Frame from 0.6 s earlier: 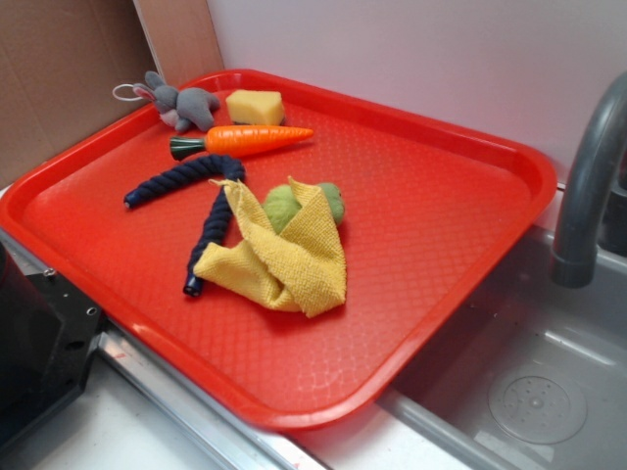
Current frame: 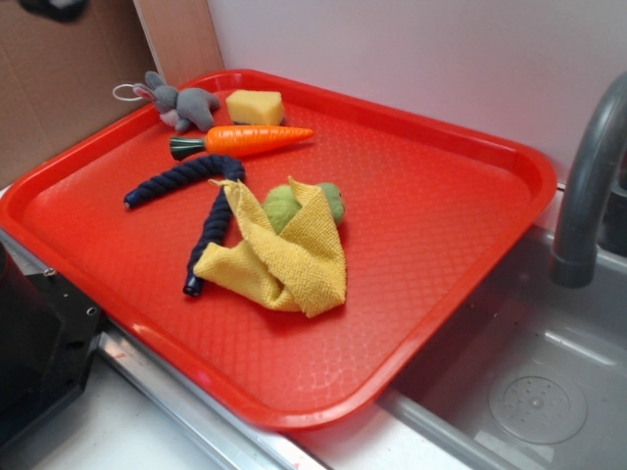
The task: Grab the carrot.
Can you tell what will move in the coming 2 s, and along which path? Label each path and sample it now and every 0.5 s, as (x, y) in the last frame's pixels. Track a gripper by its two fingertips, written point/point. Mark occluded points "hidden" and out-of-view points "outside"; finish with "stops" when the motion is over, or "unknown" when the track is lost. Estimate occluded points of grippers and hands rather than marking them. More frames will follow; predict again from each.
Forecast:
robot's right gripper: (16, 8)/(73, 26) (159, 73)/(186, 97) (159, 73)/(186, 97) (223, 123)/(246, 155) (239, 140)/(260, 166)

